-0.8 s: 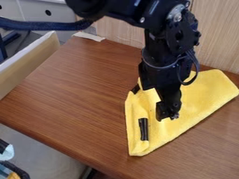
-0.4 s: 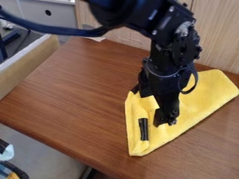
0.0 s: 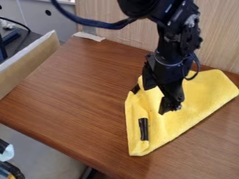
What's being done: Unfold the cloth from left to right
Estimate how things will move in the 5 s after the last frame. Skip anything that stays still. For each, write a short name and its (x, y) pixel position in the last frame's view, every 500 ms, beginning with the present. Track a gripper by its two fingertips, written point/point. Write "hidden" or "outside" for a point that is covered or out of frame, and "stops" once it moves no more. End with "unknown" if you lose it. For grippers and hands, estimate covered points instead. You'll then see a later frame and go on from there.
yellow cloth with black tape: (174, 104) (174, 104) (174, 104) (174, 104) (174, 105) (175, 105) (175, 106) (175, 111) (178, 120) (184, 128) (180, 129)
black robot gripper: (146, 89)/(161, 114) (141, 85)/(157, 107) (136, 81)/(152, 100) (133, 79)/(149, 95) (140, 85)/(148, 93) (143, 89)/(148, 93) (162, 87)/(166, 92) (193, 104)/(196, 110) (221, 138)/(224, 145) (218, 172)/(222, 178) (204, 178)/(208, 178)

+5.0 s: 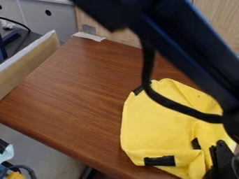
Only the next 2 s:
black robot gripper: (204, 178)/(208, 178) (196, 163)/(218, 175) (200, 134)/(221, 153) (204, 105)/(225, 130) (207, 77)/(228, 108)

